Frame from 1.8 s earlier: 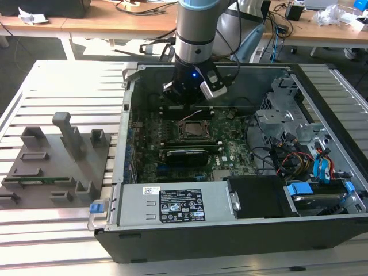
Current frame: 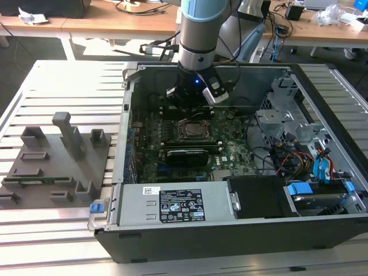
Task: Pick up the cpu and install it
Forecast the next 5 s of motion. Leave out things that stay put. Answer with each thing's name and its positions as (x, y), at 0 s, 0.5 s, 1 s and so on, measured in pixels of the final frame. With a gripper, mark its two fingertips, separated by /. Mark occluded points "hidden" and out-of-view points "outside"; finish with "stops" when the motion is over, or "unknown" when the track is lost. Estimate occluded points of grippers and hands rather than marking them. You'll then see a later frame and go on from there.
gripper: (187, 116)/(187, 116) (189, 118)/(189, 118) (190, 119)/(190, 119) (192, 120)/(192, 120) (194, 120)/(194, 120) (194, 120)/(194, 120) (195, 119)/(194, 119) (195, 119)/(195, 119) (196, 120)/(196, 120) stops

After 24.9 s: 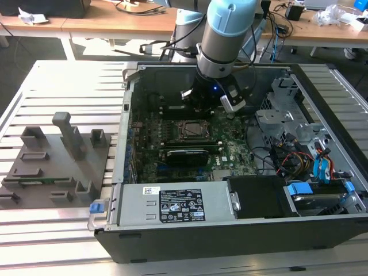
gripper: (200, 116)/(199, 116) (200, 118)/(200, 118) (201, 124)/(201, 124) (202, 128)/(202, 128) (203, 124)/(203, 124) (204, 120)/(204, 120) (204, 120)/(204, 120) (204, 120)/(204, 120) (204, 121)/(204, 121) (205, 125)/(204, 125) (205, 129)/(205, 129)

